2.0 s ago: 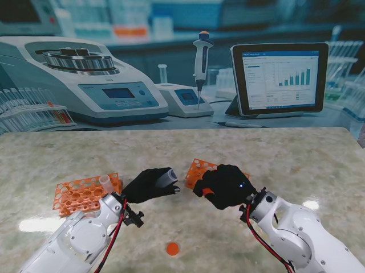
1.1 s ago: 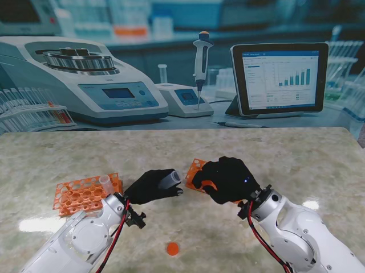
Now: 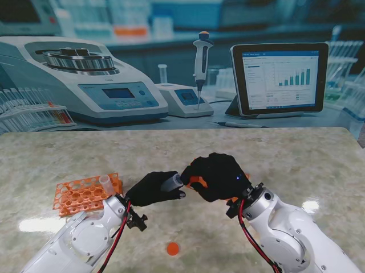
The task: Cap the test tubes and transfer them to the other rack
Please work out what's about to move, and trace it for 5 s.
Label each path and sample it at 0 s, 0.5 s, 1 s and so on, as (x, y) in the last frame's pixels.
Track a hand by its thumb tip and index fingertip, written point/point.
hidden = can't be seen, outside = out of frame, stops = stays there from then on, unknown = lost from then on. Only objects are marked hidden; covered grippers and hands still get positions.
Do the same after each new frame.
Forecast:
orange screw cap: (196, 179) (189, 177) (188, 177) (189, 177) (187, 179) (185, 181) (182, 183) (180, 184) (178, 186) stops
right black-gloved robot hand: (193, 185)/(185, 181) (186, 183)/(179, 180) (186, 183)/(178, 180) (186, 183)/(179, 180) (185, 186)/(177, 182) (183, 188)/(176, 184) (181, 191)/(174, 186) (179, 192)/(172, 188) (177, 193)/(171, 189) (175, 194)/(169, 189) (173, 195)/(167, 190)

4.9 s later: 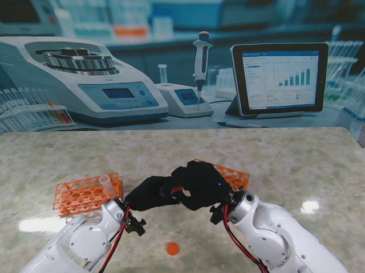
orange screw cap: (176, 187) (176, 188) (176, 188) (175, 188) (175, 189) (174, 188) (173, 187) (172, 186) (171, 185) stops
right black-gloved robot hand: (173, 195)/(168, 190) (171, 196)/(166, 190) (170, 196)/(164, 190) (170, 196)/(163, 190) (169, 197)/(162, 191) (168, 197)/(160, 191) (166, 197)/(158, 190) (164, 199)/(155, 188) (160, 201)/(153, 187) (156, 202)/(149, 181) (155, 203)/(147, 177)

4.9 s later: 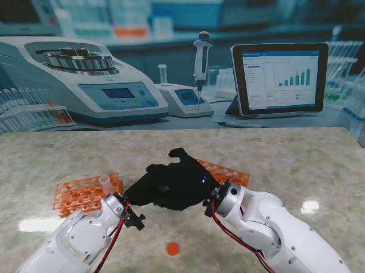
orange screw cap: (170, 183) (171, 183) (175, 183) stops
right black-gloved robot hand: (155, 203)/(147, 176) (156, 202)/(145, 179) (157, 199)/(146, 176) (159, 196)/(148, 171) (161, 201)/(150, 173) (161, 206)/(150, 174) (165, 208)/(152, 173) (172, 207)/(159, 171) (179, 212)/(168, 174) (182, 210)/(172, 175) (181, 203)/(173, 172)

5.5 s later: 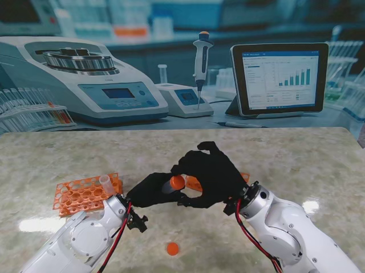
right black-gloved robot hand: (179, 203)/(172, 172) (179, 198)/(172, 171) (179, 193)/(172, 171) (178, 193)/(173, 171) (177, 193)/(174, 172) (177, 194)/(176, 173) (176, 195)/(178, 175) (174, 196)/(180, 176) (170, 196)/(181, 177) (166, 194)/(182, 177) (166, 192)/(180, 175)

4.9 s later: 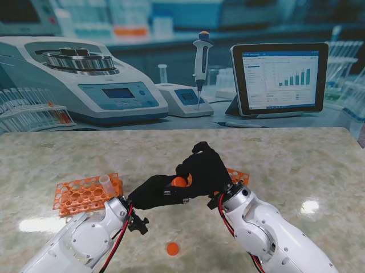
right black-gloved robot hand: (165, 192)/(181, 175) (167, 190)/(176, 172) (171, 189)/(174, 168) (178, 194)/(180, 168) (181, 198)/(183, 170) (180, 197)/(182, 171) (179, 196)/(180, 172) (178, 197)/(179, 172) (176, 195)/(180, 173) (175, 194)/(181, 173) (173, 194)/(182, 174)

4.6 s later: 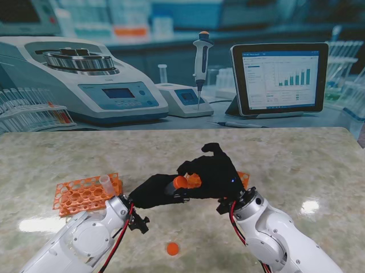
right black-gloved robot hand: (175, 194)/(181, 173) (173, 195)/(182, 174) (170, 192)/(183, 175) (168, 191)/(185, 176) (167, 187)/(185, 177) (170, 178)/(186, 176) (177, 179)/(187, 172) (180, 191)/(184, 171) (180, 196)/(183, 174) (179, 197)/(182, 175) (177, 197)/(181, 175)

